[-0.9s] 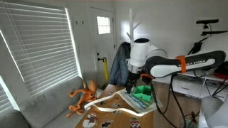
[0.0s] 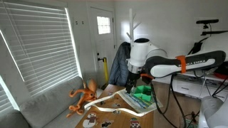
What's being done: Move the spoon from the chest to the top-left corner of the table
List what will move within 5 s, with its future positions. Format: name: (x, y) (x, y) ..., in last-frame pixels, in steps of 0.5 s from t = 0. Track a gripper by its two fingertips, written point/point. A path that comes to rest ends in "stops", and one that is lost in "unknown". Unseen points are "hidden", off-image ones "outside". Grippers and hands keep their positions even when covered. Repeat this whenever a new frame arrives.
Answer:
gripper: (133, 84)/(129, 92) (142, 80)/(139, 88) (145, 81)/(143, 89) (143, 81)/(141, 90) (143, 86)/(142, 96) (144, 87)/(142, 96) (143, 88)/(141, 97) (143, 87)/(142, 93) (143, 87)/(142, 93) (142, 89)/(142, 90) (144, 85)/(144, 86)

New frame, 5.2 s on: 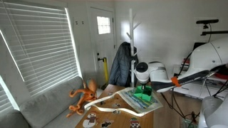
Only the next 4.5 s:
small spoon: (143, 91) (142, 85) (139, 82) (135, 84) hidden hidden hidden hidden hidden hidden
gripper: (144, 84)/(144, 85) (143, 81)/(143, 82) (137, 74)/(137, 75) (135, 75)/(135, 76) (124, 85)/(124, 87) (109, 94)/(109, 96) (95, 108)/(95, 109) (92, 111)/(92, 113) (97, 116)/(98, 117) (98, 113)/(100, 119)

